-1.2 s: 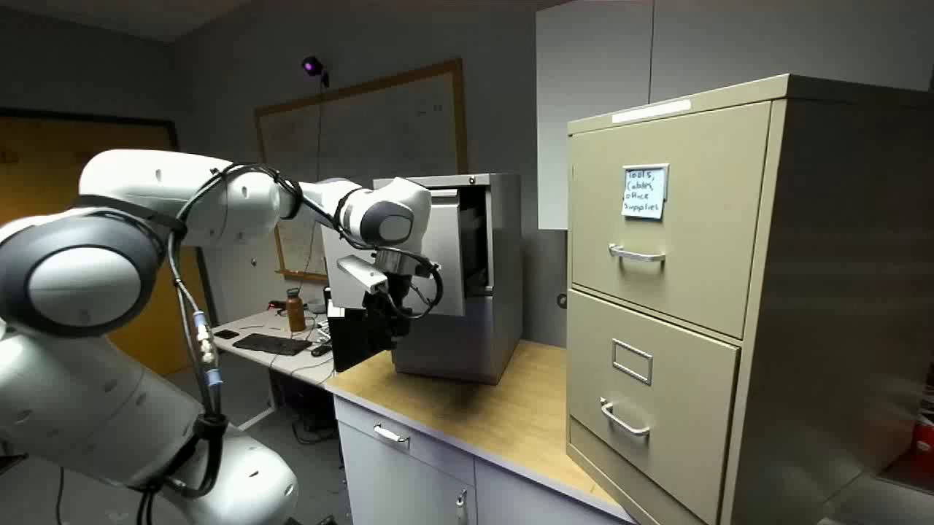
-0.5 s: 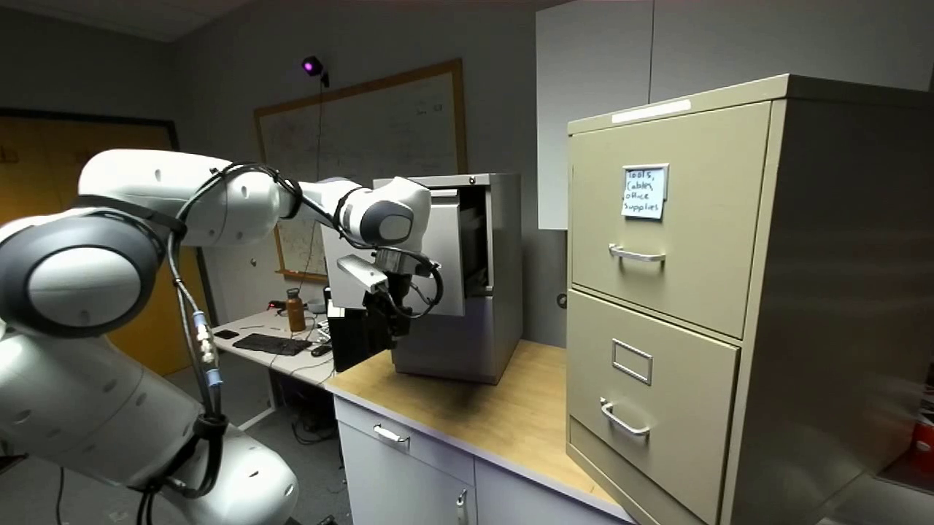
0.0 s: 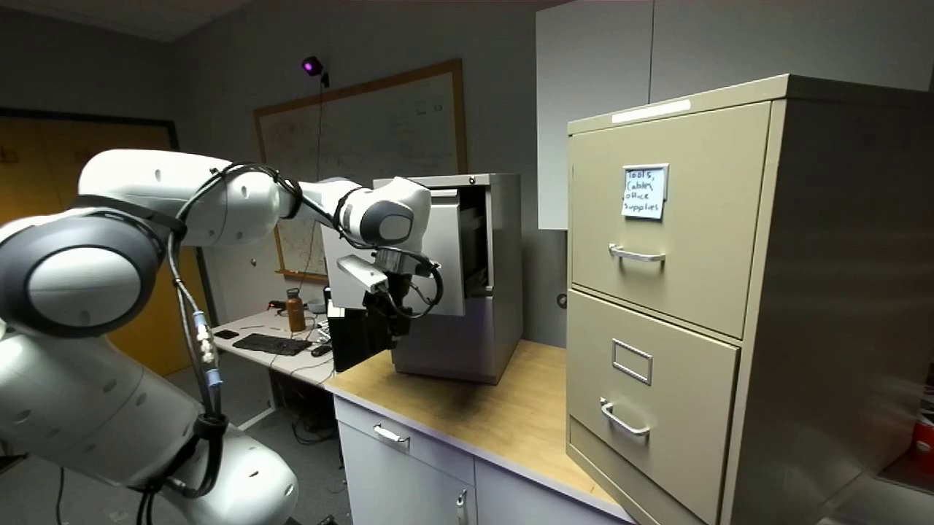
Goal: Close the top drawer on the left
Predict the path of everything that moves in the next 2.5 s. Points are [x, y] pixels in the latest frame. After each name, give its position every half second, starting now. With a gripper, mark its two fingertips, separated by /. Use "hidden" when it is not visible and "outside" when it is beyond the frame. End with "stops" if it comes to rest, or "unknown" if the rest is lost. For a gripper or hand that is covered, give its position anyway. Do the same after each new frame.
black robot gripper: [375, 338]/[393, 347] [377, 331]/[395, 341] [385, 303]/[401, 314] [391, 267]/[404, 275] [391, 248]/[402, 255] [389, 238]/[399, 244]

